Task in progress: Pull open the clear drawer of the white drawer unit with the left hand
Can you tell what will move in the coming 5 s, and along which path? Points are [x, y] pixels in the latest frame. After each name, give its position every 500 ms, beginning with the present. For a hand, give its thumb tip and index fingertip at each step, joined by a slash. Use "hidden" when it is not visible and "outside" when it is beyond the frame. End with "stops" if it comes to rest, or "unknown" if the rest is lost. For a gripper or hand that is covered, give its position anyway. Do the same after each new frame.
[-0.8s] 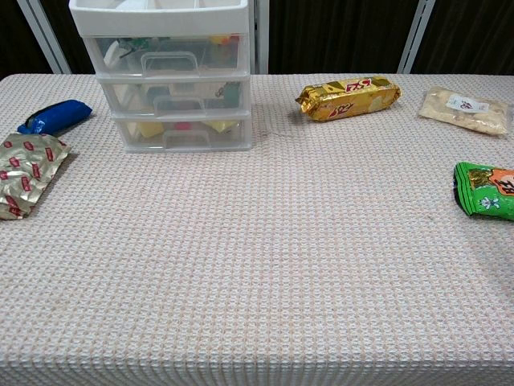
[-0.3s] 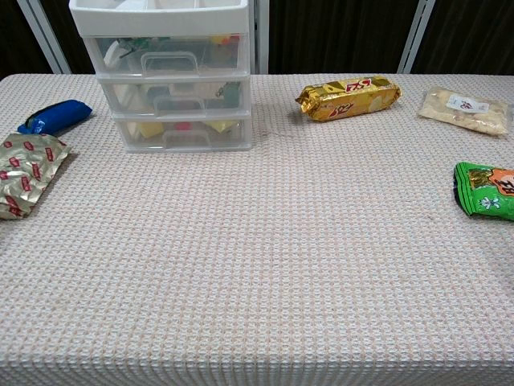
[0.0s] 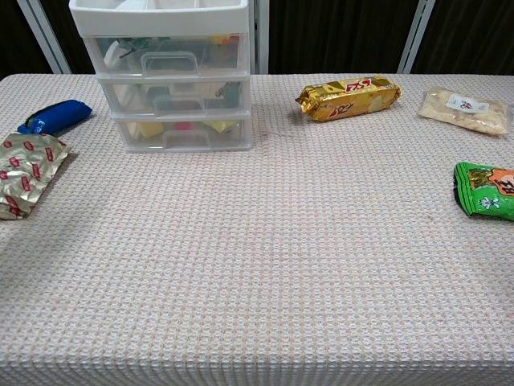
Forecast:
clear plastic drawer: [167, 55] [167, 55] [167, 55] [167, 55] [171, 55] [171, 57] [167, 61] [164, 63] [164, 64] [164, 64] [163, 69]
green toy tank: [135, 45] [135, 45] [135, 45] [135, 45] [138, 44] [138, 46] [133, 48] [130, 50] [130, 51] [130, 51] [128, 56]
left robot hand: outside [142, 118]/[169, 85] [169, 101]/[181, 72] [176, 88]/[186, 64] [186, 79]/[198, 63] [185, 79]/[201, 65] [177, 88]/[195, 72] [164, 108]/[179, 83] [128, 86]/[144, 48] [130, 87]/[152, 40] [142, 100]/[166, 72]

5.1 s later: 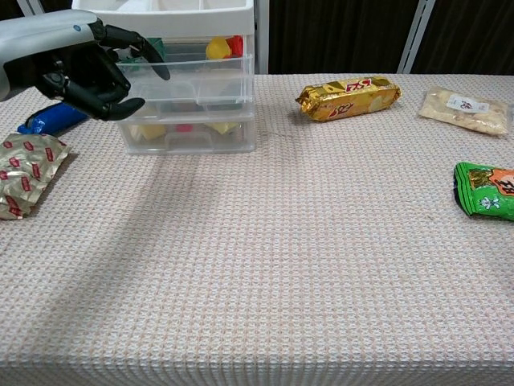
clear plastic drawer: [163, 70] [161, 82] [161, 85] [159, 88] stops
green toy tank: [127, 58] [122, 72] [121, 74] [118, 76] [118, 76] [118, 76] [118, 76] [115, 76] [118, 73] [140, 43] [231, 191]
left robot hand: [143, 101]/[168, 78] [131, 125]/[161, 98] [127, 136]/[162, 93] [109, 132]/[147, 65] [127, 91]/[144, 49] [130, 75]/[146, 47] [116, 88]/[146, 55] [110, 92]/[127, 66] [114, 86]/[127, 65] [137, 61]/[162, 28] [219, 207]/[256, 182]

